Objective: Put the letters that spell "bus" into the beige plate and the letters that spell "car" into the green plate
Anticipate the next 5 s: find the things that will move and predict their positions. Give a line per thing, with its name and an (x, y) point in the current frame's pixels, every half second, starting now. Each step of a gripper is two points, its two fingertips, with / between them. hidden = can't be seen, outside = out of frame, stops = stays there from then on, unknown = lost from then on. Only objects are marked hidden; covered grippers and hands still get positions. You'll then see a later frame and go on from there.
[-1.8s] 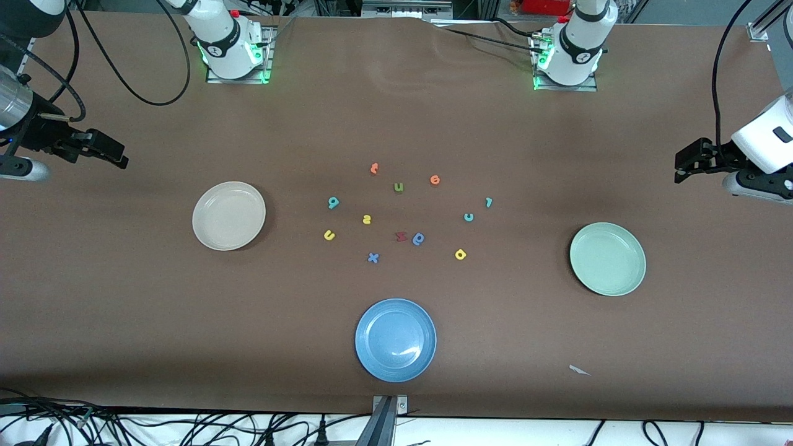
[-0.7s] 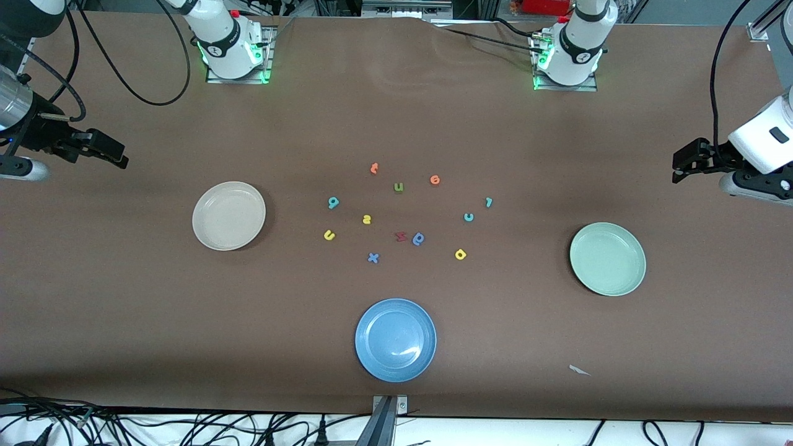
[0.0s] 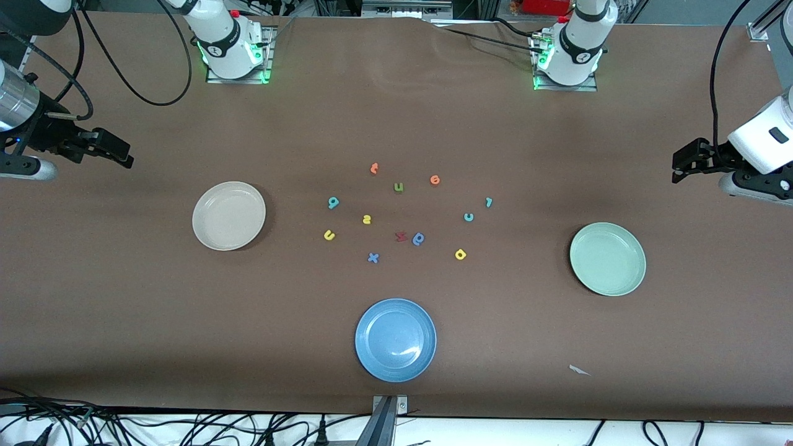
robot's left gripper: (675, 178)/(728, 190) (675, 178)/(728, 190) (675, 178)/(728, 190) (675, 178)/(728, 190) (675, 178)/(728, 190) (675, 178)/(728, 190) (647, 187)/(694, 200) (564, 214)/(605, 226) (468, 222)/(504, 230) (455, 225)/(488, 231) (453, 220)/(484, 224)
robot's right gripper: (83, 159)/(129, 164) (83, 159)/(129, 164) (83, 159)/(128, 164) (83, 159)/(128, 164) (83, 159)/(129, 164) (117, 166)/(161, 168) (215, 213)/(254, 217) (278, 233)/(306, 246) (317, 229)/(338, 241) (320, 230)/(339, 240) (317, 237)/(324, 241)

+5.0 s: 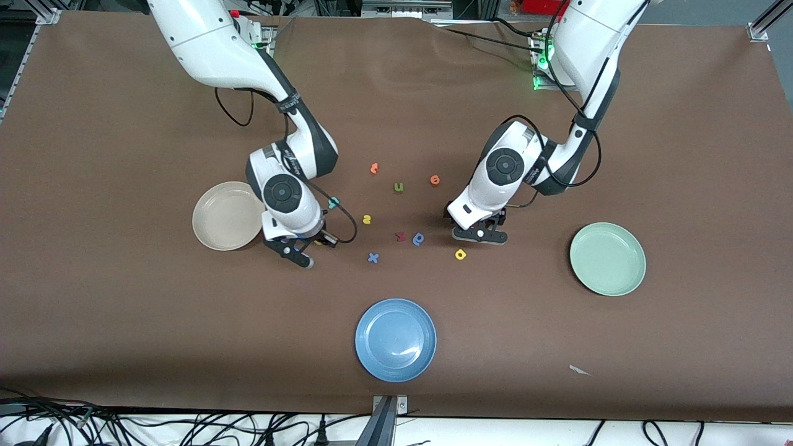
robot's left gripper: (453, 220)/(484, 224) (452, 215)/(479, 217) (452, 213)/(474, 214) (455, 214)/(472, 215) (459, 214)/(470, 215) (460, 215)/(469, 215) (476, 220)/(485, 221) (546, 238)/(556, 240) (600, 244)/(611, 246) (578, 243)/(608, 251) (518, 232)/(551, 239)
robot's right gripper: (316, 237)/(324, 241) (253, 224)/(261, 228) (229, 214)/(246, 223) (274, 205)/(302, 222) (323, 200)/(342, 217) (326, 199)/(341, 213) (331, 200)/(342, 210) (333, 203)/(340, 209) (300, 204)/(308, 210) (240, 207)/(250, 212) (228, 200)/(238, 205)

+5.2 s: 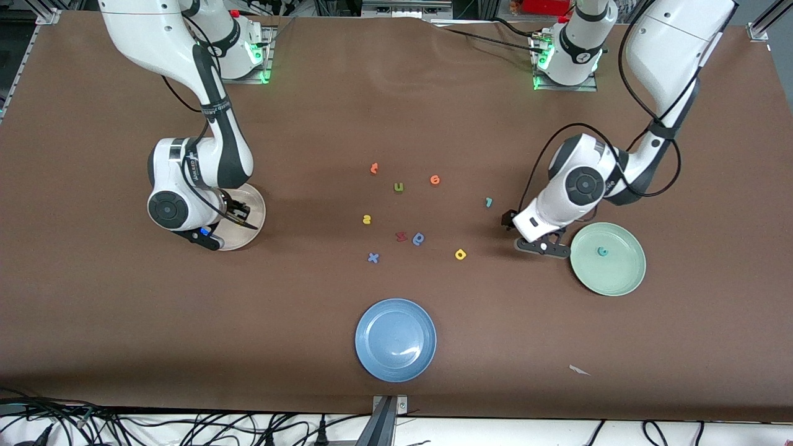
teal letter r: (488, 202) hidden hidden hidden hidden hidden hidden hidden hidden hidden (596, 244)
robot's left gripper: (508, 227)/(540, 233) (484, 212)/(514, 217) (481, 203)/(504, 208) (479, 201)/(496, 205) (484, 202)/(494, 204) (487, 203)/(491, 203) (487, 204)/(492, 205) (506, 216)/(510, 217) (562, 241)/(567, 242) (597, 243)/(604, 244) (569, 254)/(597, 258)
robot's right gripper: (226, 198)/(241, 206) (271, 205)/(300, 221) (337, 213)/(365, 225) (352, 217)/(374, 225) (352, 217)/(372, 224) (359, 219)/(369, 222) (360, 220)/(367, 223) (317, 225)/(324, 226) (247, 221)/(256, 222) (218, 211)/(226, 213) (203, 216)/(224, 220)

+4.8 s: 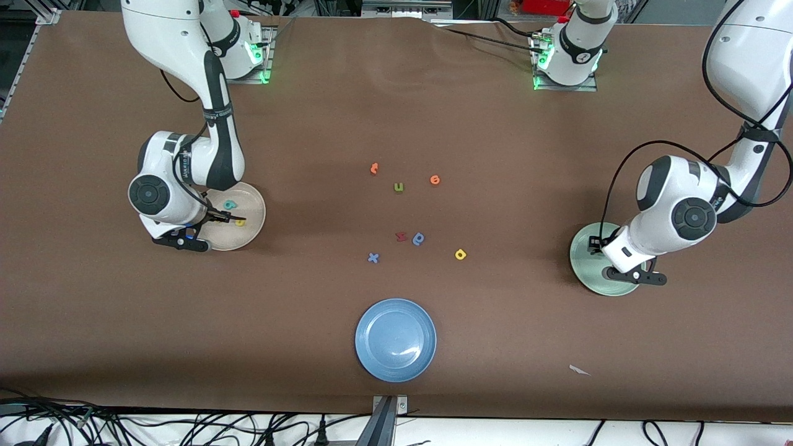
yellow letter a: (461, 254) (461, 254) (461, 254) hidden hidden hidden hidden hidden hidden hidden (595, 263)
robot's left gripper: (593, 250)/(611, 252) (510, 255)/(544, 256) (460, 252)/(492, 247) (447, 255)/(476, 248) (448, 255)/(473, 248) (450, 255)/(468, 250) (454, 255)/(464, 252) (465, 261)/(475, 258) (544, 268)/(555, 268) (593, 259)/(605, 261) (597, 257)/(624, 263)
robot's right gripper: (207, 215)/(219, 217) (196, 217)/(231, 222) (174, 208)/(214, 212) (130, 188)/(174, 188) (105, 187)/(148, 187) (76, 166)/(121, 166) stops

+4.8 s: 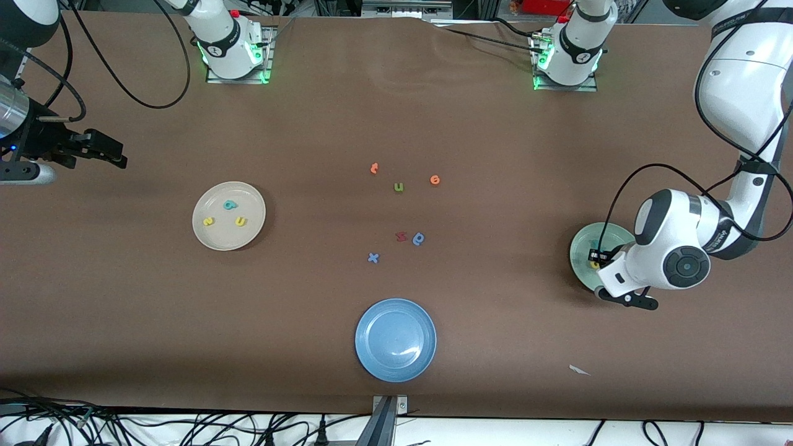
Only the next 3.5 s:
robot's left gripper: (596, 257)/(613, 260) (604, 253)/(642, 260) (629, 241)/(672, 245) (655, 197)/(704, 200) (673, 166)/(726, 169) (678, 149)/(731, 153) (677, 149)/(730, 154) (670, 147)/(722, 153)

